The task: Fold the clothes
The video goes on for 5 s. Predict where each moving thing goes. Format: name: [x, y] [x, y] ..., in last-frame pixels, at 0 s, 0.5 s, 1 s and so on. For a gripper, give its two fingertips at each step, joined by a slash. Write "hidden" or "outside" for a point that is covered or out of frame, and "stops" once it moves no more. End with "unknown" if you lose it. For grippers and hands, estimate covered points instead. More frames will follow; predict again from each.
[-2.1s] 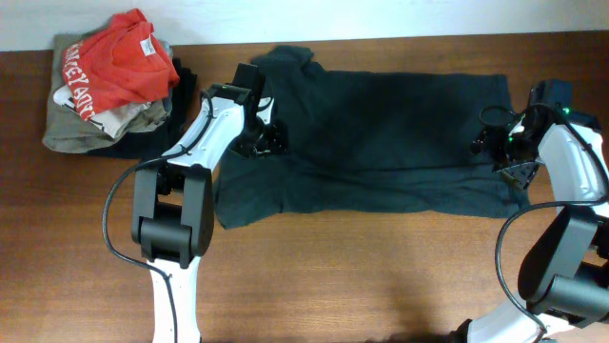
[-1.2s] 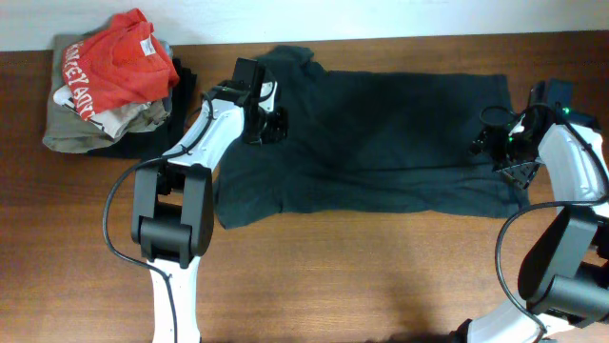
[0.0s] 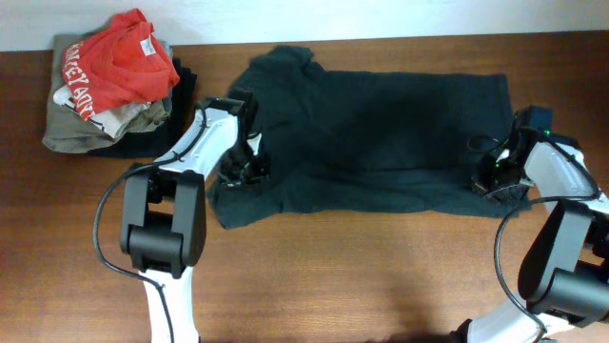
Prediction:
dark green t-shirt: [363, 142] [347, 147] [336, 152] stops
robot's left gripper: [259, 192]/[259, 192] [233, 207]/[233, 207] [206, 222]/[206, 222] [185, 205]/[194, 200] [171, 208]/[207, 189] [171, 208]/[207, 189] [171, 207]/[207, 188] [172, 200]/[206, 181] [214, 142]/[247, 128] [261, 35]/[300, 37] [267, 59]/[297, 61]
robot's right gripper: [480, 193]/[481, 194] [478, 202]/[478, 202] [477, 207]/[477, 207] [483, 187]/[502, 202] [458, 187]/[478, 201] [462, 191]/[469, 196] [467, 182]/[468, 182] [463, 151]/[487, 171] [480, 97]/[519, 122] [456, 109]/[496, 130] [449, 114]/[490, 132]

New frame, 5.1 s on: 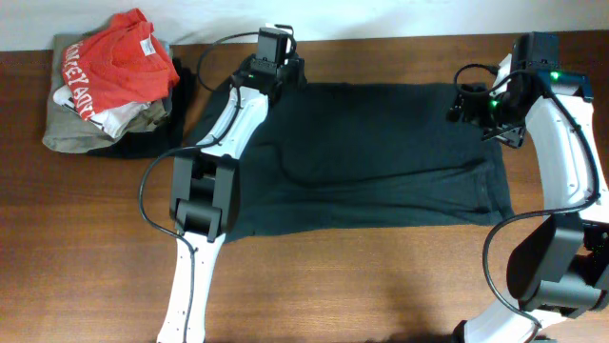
robot's left gripper: [268, 62]/[297, 65] [267, 71]/[289, 73] [272, 60]/[276, 60] [264, 61]/[288, 64] [262, 63]/[285, 66] [269, 69]/[279, 71] [265, 56]/[273, 57] [267, 54]/[301, 63] [271, 62]/[283, 64] [275, 68]/[275, 68] [269, 63]/[269, 63]
robot's right gripper: [448, 115]/[490, 133] [449, 115]/[490, 133] [451, 116]/[491, 133] [451, 117]/[491, 134] [451, 117]/[491, 134] [451, 117]/[491, 134] [451, 127]/[477, 138] [447, 133]/[474, 145] [447, 135]/[474, 146] [452, 115]/[479, 126] [469, 86]/[493, 91]

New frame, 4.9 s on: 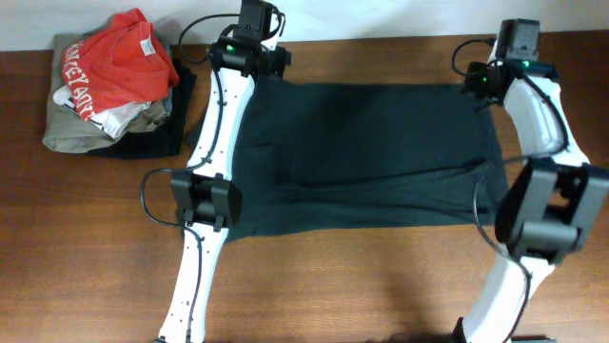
dark green t-shirt: [339, 154] [339, 155] [339, 155] [339, 155] [344, 159] [345, 165] [346, 174] [347, 184] [344, 193] [341, 198] [341, 198]
robot's left gripper: [270, 60]/[270, 60] [268, 70]/[268, 70] [268, 71]/[268, 71] [268, 71]/[268, 71] [262, 91]/[262, 91] [255, 101]/[255, 101] [260, 115]/[260, 115] [232, 158]/[232, 158] [227, 193]/[227, 193] [202, 205]/[246, 212] [209, 165]/[255, 172]
robot's right gripper: [470, 84]/[495, 89] [467, 82]/[489, 86] [470, 86]/[487, 90] [479, 91]/[479, 91] [489, 94]/[489, 94] [503, 112]/[504, 112] [503, 127]/[503, 127] [507, 131]/[507, 131] [503, 152]/[503, 152] [479, 158]/[522, 172] [477, 154]/[524, 169]

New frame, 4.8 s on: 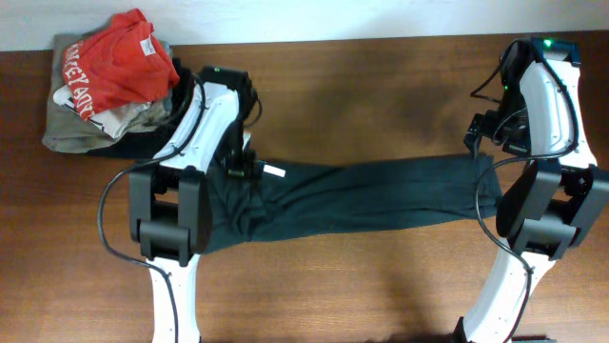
dark green t-shirt: [341, 198] [343, 198] [341, 198] [332, 200] [323, 201] [316, 202] [316, 202] [316, 202] [316, 202] [316, 202] [321, 202]
robot's left gripper: [205, 186]/[250, 192] [227, 183]/[270, 192] [234, 197]/[251, 200] [214, 201]/[221, 202] [190, 212]/[190, 212] [151, 209]/[184, 210] [219, 175]/[219, 175] [187, 212]/[187, 212] [172, 197]/[172, 197] [216, 187]/[216, 187] [180, 202]/[180, 202]
robot's right gripper: [477, 156]/[524, 171] [476, 154]/[523, 169] [476, 153]/[523, 168] [476, 152]/[523, 167] [475, 152]/[522, 167] [461, 148]/[507, 161] [455, 145]/[495, 157] [445, 166]/[445, 166] [439, 173]/[439, 174] [436, 175]/[436, 175] [432, 193]/[432, 193]

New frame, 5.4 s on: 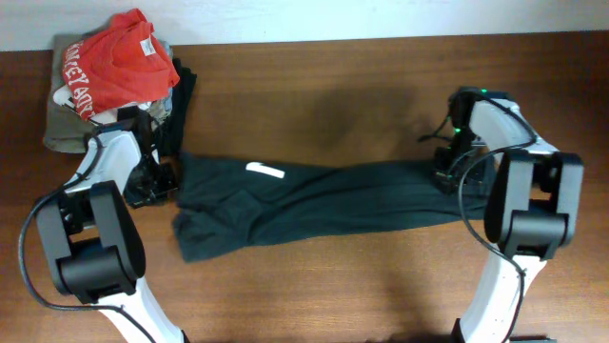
dark green t-shirt: [327, 201] [341, 201] [343, 200] [344, 200] [342, 200] [340, 199] [331, 199] [325, 199] stops
robot's left gripper: [161, 205]/[161, 205] [150, 160]/[158, 157] [168, 159]/[210, 147] [185, 155]/[228, 146] [185, 156]/[228, 147] [188, 161]/[230, 152] stops
robot's right gripper: [448, 192]/[448, 192] [502, 143]/[528, 155] [521, 157]/[549, 182] [489, 172]/[509, 194] [474, 192]/[474, 192] [501, 166]/[501, 166] [403, 161]/[403, 161] [370, 186]/[370, 186] [355, 189]/[375, 190] [385, 180]/[385, 180] [331, 212]/[332, 212]

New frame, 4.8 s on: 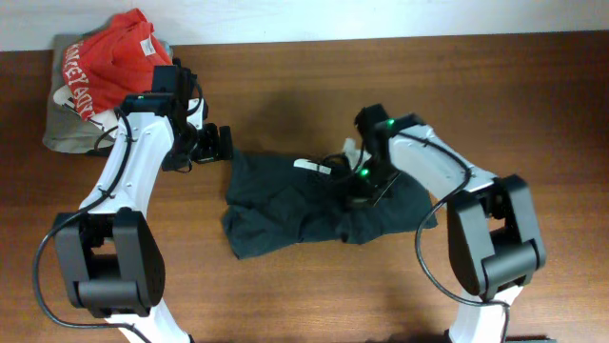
dark green t-shirt: [325, 201] [325, 201] [328, 194] [331, 183] [346, 171] [346, 171] [347, 172] [312, 174] [263, 175] [281, 178] [300, 182]
robot's left gripper: [188, 162]/[230, 153] [188, 163]/[230, 154] [188, 163]/[230, 154] [188, 163]/[230, 154] [209, 151]/[248, 144] [239, 165]/[269, 158] [282, 168]/[292, 167] [229, 172]/[230, 172] [209, 147]/[209, 147] [286, 149]/[287, 149] [320, 164]/[322, 165]
robot's right gripper: [342, 210]/[342, 210] [331, 185]/[334, 185] [331, 186]/[335, 187] [335, 166]/[339, 168] [341, 137]/[360, 144] [443, 89]/[489, 107] [478, 101]/[525, 122] stops

